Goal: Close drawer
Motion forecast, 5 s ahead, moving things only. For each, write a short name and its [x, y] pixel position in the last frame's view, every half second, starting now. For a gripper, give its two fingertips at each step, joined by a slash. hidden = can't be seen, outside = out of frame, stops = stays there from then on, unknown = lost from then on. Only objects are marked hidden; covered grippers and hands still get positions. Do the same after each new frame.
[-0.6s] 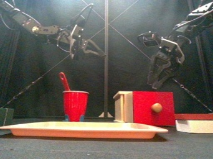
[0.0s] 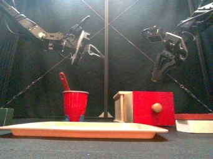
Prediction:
red drawer with wooden knob: [148, 108] [148, 108] [148, 108] [148, 108] [147, 108] [146, 108] [142, 108] [140, 108] [139, 108] stops
left gripper: [104, 58]/[104, 57] [117, 75]/[119, 73] [127, 89]/[130, 87] [127, 92]/[130, 90] [126, 95]/[129, 93] [125, 98]/[128, 96] stops
right gripper: [155, 82]/[152, 80] [163, 87]/[160, 86] [168, 92]/[165, 91] [166, 95]/[163, 94] [164, 97]/[161, 96] [160, 99]/[158, 98] [153, 100]/[150, 99] [148, 102]/[146, 100] [145, 102]/[143, 101] [142, 103]/[140, 102] [141, 103]/[139, 102]

